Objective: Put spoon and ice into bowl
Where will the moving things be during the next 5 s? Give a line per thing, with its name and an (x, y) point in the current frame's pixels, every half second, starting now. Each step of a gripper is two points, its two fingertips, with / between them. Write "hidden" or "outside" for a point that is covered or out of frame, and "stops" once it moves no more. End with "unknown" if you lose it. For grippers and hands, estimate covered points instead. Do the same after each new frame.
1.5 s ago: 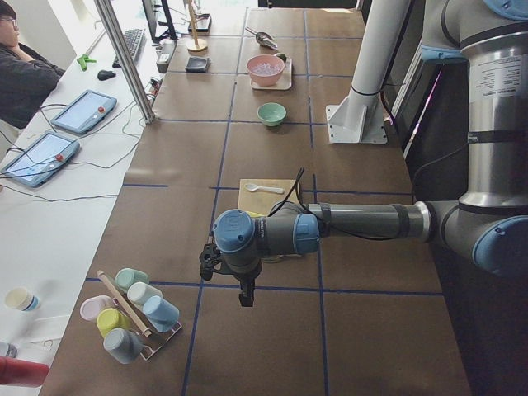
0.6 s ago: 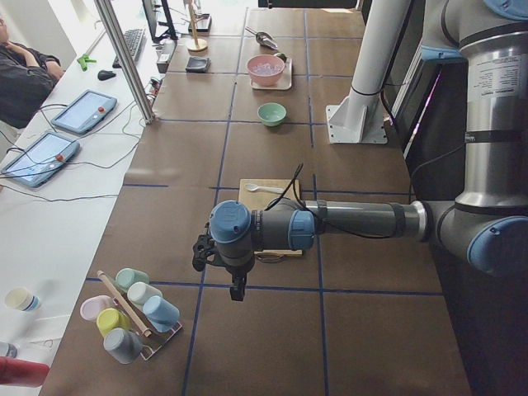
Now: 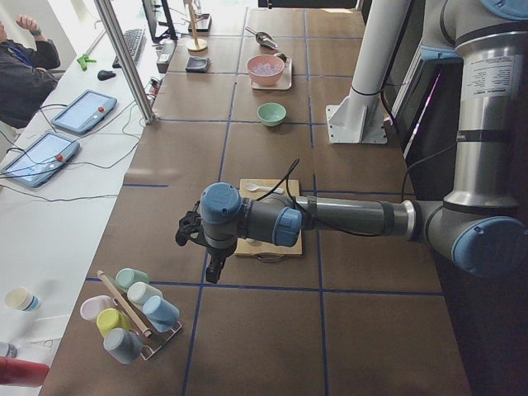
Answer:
white spoon: (263, 188) hidden hidden hidden (263, 188) (263, 189) (264, 190) (264, 190) (263, 183) (259, 150) (264, 125)
robot's left gripper: (217, 278)/(228, 249) (214, 260)/(227, 236) (230, 226)/(238, 205) (251, 204)/(257, 185) (259, 199)/(265, 181) (261, 198)/(266, 183) (262, 197)/(265, 187) (263, 193)/(264, 190) (262, 189)/(263, 186) (258, 155)/(259, 153) (265, 122)/(266, 120)

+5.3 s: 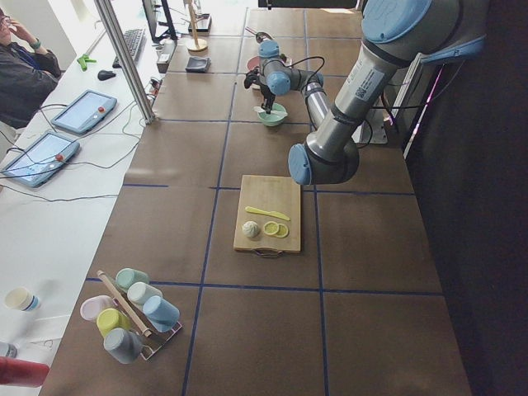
robot's left gripper: (270, 114)/(271, 112) (276, 111)/(278, 106) (276, 115)/(283, 102) (269, 129)/(277, 115) (252, 158)/(260, 141) (240, 213)/(249, 193) (240, 266)/(249, 239) (241, 281)/(251, 252) stops
robot's right gripper: (275, 15)/(273, 9) (275, 16)/(274, 9) (275, 18)/(274, 12) (274, 19)/(272, 13) (270, 18)/(267, 12) (261, 22)/(257, 17) (255, 33)/(251, 27) (261, 52)/(257, 44) (271, 67)/(266, 59) (275, 73)/(270, 65) (275, 73)/(270, 67)

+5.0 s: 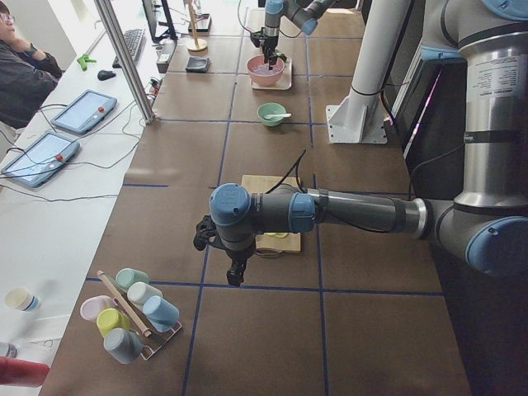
clear ice cube: (270, 68) (269, 68) (267, 78) (264, 89) (262, 101) (267, 108) (270, 114) stops
robot's right gripper: (275, 73)/(271, 68) (273, 72)/(272, 69) (269, 71)/(268, 68) (265, 81)/(265, 78) (266, 104)/(267, 101) (272, 113)/(273, 110) (275, 117)/(276, 114) (271, 118)/(274, 108) (255, 104)/(258, 94) (248, 72)/(247, 62) (253, 34)/(248, 26)

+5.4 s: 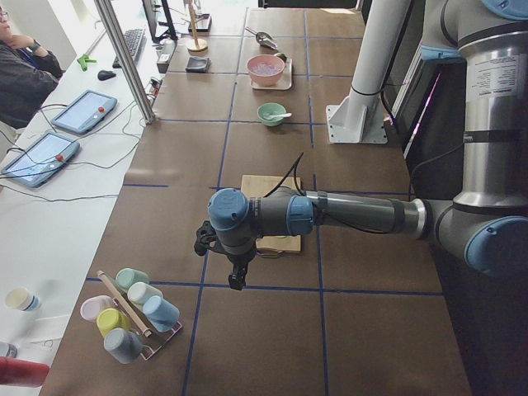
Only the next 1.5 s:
robot's right gripper: (271, 13)/(267, 6) (281, 11)/(279, 5) stops

